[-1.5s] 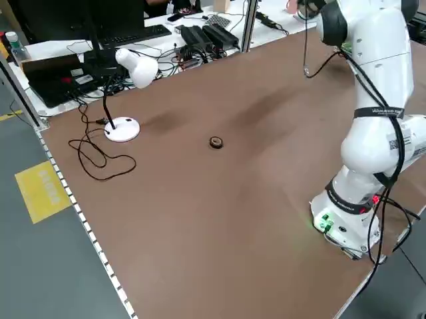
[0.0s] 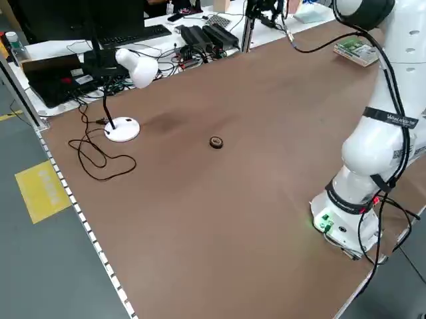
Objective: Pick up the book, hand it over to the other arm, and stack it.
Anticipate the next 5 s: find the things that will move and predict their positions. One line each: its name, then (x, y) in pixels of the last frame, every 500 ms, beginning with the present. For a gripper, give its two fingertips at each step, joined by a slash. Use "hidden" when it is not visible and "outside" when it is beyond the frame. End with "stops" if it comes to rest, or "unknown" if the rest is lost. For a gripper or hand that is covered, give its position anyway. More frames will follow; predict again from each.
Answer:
dark book with cream band: hidden hidden (370, 28) (368, 30) (366, 32) (364, 35) (364, 36) stops
left gripper: (251, 27)/(272, 26) (245, 32)/(266, 32) (240, 38)/(260, 38) (244, 34)/(265, 35) (245, 31)/(267, 32) (238, 31)/(260, 28) (236, 29)/(259, 26) (236, 27)/(259, 23) (236, 26)/(259, 22) stops
right gripper: outside outside (379, 26)/(378, 30) (378, 28)/(376, 32) (376, 30)/(375, 34) (375, 32)/(374, 36) (374, 33)/(373, 37) (373, 35)/(372, 38) stops

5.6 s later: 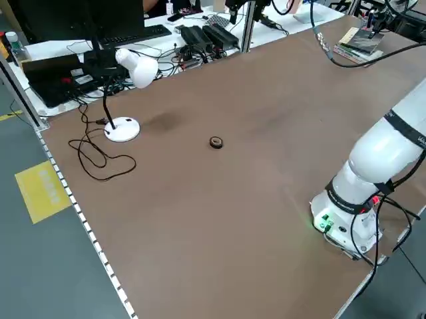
right gripper: (370, 37)/(369, 41) (370, 38)/(368, 41) (369, 38)/(368, 41) (369, 39)/(367, 42) (368, 40)/(367, 43) (370, 41)/(368, 39) (373, 41)/(369, 33) (375, 41)/(369, 29) stops

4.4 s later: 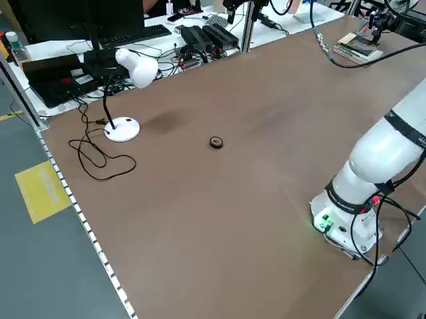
left gripper: (230, 23)/(254, 21) (230, 23)/(254, 21) (230, 23)/(254, 21) (230, 23)/(253, 21) (229, 21)/(252, 19) (227, 20)/(251, 18) (223, 15)/(246, 12) (220, 11)/(243, 8) stops
right gripper: (374, 42)/(369, 29) (375, 41)/(371, 28) (377, 41)/(373, 26) (378, 38)/(375, 23) (380, 32)/(376, 17) (381, 25)/(378, 11) outside outside outside outside outside

